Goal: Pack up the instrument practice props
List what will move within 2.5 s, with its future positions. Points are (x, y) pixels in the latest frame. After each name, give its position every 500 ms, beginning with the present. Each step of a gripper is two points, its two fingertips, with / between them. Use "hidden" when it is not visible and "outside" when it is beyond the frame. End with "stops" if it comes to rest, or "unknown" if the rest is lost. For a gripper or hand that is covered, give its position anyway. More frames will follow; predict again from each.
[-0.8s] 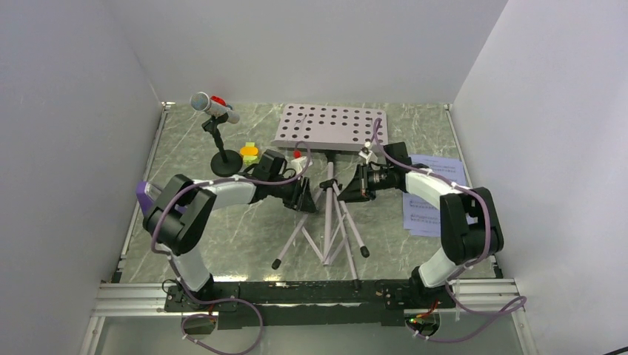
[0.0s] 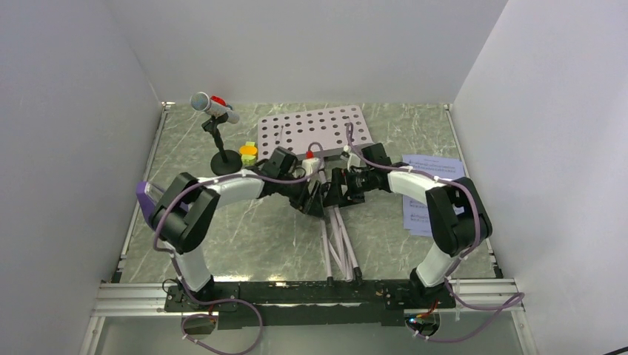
robot's left gripper: (316, 210)/(325, 217) (283, 178)/(297, 186) (269, 172)/(284, 182) (270, 172)/(285, 183) (269, 168)/(285, 178) (265, 163)/(282, 177)
robot's right gripper: (323, 204)/(339, 205) (310, 208)/(333, 198) (319, 219)/(340, 211) (322, 209)/(334, 210) (318, 202)/(331, 205) (323, 184)/(348, 184)

